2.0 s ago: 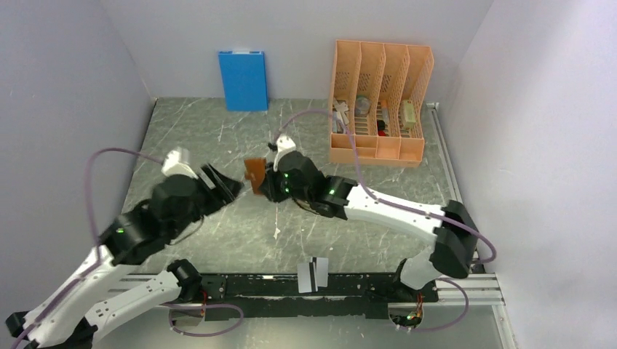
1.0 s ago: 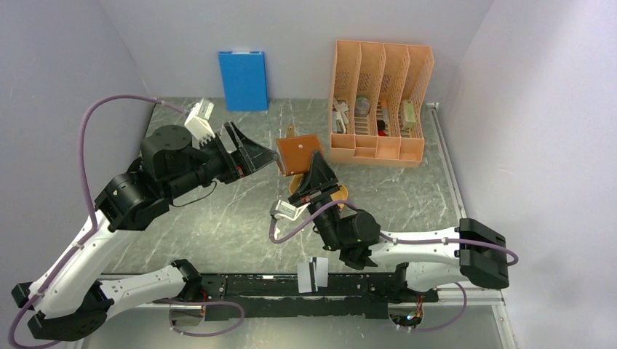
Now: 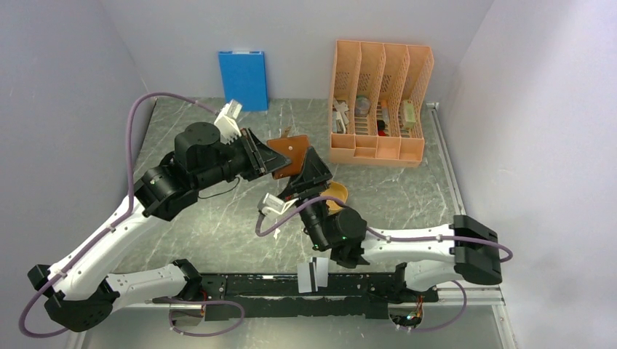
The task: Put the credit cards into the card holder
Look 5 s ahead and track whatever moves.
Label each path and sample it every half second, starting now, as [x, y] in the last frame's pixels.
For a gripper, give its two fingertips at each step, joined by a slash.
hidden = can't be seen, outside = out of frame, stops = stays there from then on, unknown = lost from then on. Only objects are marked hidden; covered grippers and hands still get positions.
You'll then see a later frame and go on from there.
brown leather card holder: [288, 156] [239, 131] [269, 180] [281, 199] [290, 193] [292, 183] [286, 158] [286, 153] [279, 154] [266, 168] [262, 176]
robot's left gripper: [286, 160]/[289, 159] [237, 137]/[240, 137] [262, 181]/[263, 185] [273, 199]/[273, 204] [284, 193]/[285, 198] [274, 171]/[280, 202] [279, 156]/[283, 174] [285, 153]/[285, 156] [282, 152]/[283, 154] [259, 169]/[262, 170] [258, 175]/[261, 176]
robot's right gripper: [297, 157]/[307, 147] [290, 181]/[309, 151] [309, 203]/[312, 173] [309, 206]/[302, 179] [298, 197]/[294, 187] [301, 181]/[300, 178] [293, 160]/[293, 158] [293, 157]/[293, 155] [295, 163]/[299, 154] [309, 159]/[317, 150] [289, 167]/[295, 161]

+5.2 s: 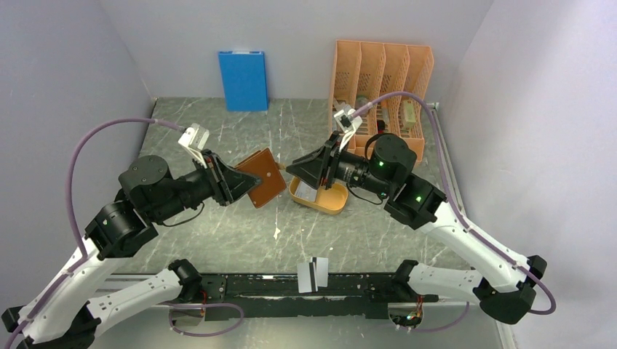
brown leather card holder: [261, 177] [261, 177] [263, 176] [265, 175] [265, 176] [263, 178] [262, 178] [259, 178] [254, 192] [273, 207] [270, 200]
robot's left gripper: [258, 176]/[261, 177] [258, 176]/[261, 178] [259, 176]/[261, 177] [263, 173]/[266, 174] [263, 174]/[266, 175] [261, 177]/[265, 178] [263, 177]/[266, 179] [258, 177]/[261, 178] [252, 195]/[255, 196] [272, 204]/[275, 205] [268, 198]/[270, 201]
robot's right gripper: [287, 167]/[292, 162] [285, 168]/[286, 166] [283, 170]/[283, 170] [278, 170]/[278, 169] [276, 171]/[276, 171] [272, 176]/[272, 176] [271, 176]/[271, 176] [265, 178]/[269, 175] [299, 196]/[318, 177] [301, 212]/[322, 199] [296, 225]/[304, 204]

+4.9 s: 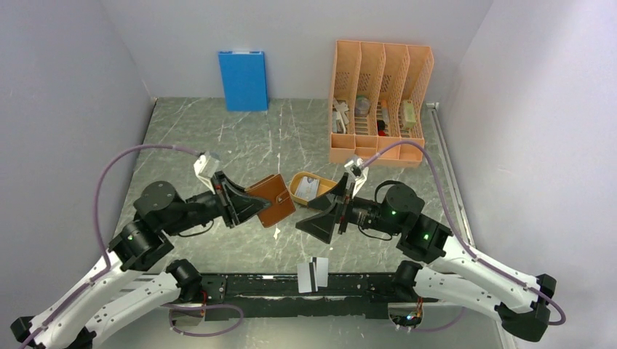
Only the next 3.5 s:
brown leather card holder: [271, 200] [268, 195] [266, 188] [253, 189] [240, 206] [247, 208] stops
robot's left gripper: [269, 198]/[271, 201] [269, 201]/[269, 205] [263, 182]/[268, 203] [180, 179]/[210, 174] [179, 191]/[209, 185] [179, 192]/[209, 186] [186, 193]/[216, 189] [215, 188]/[243, 189]
robot's right gripper: [297, 222]/[307, 203] [286, 223]/[285, 207] [277, 208]/[277, 207] [258, 204]/[260, 203] [245, 216]/[248, 216] [256, 215]/[268, 215] [261, 191]/[286, 188] [338, 161]/[368, 168]

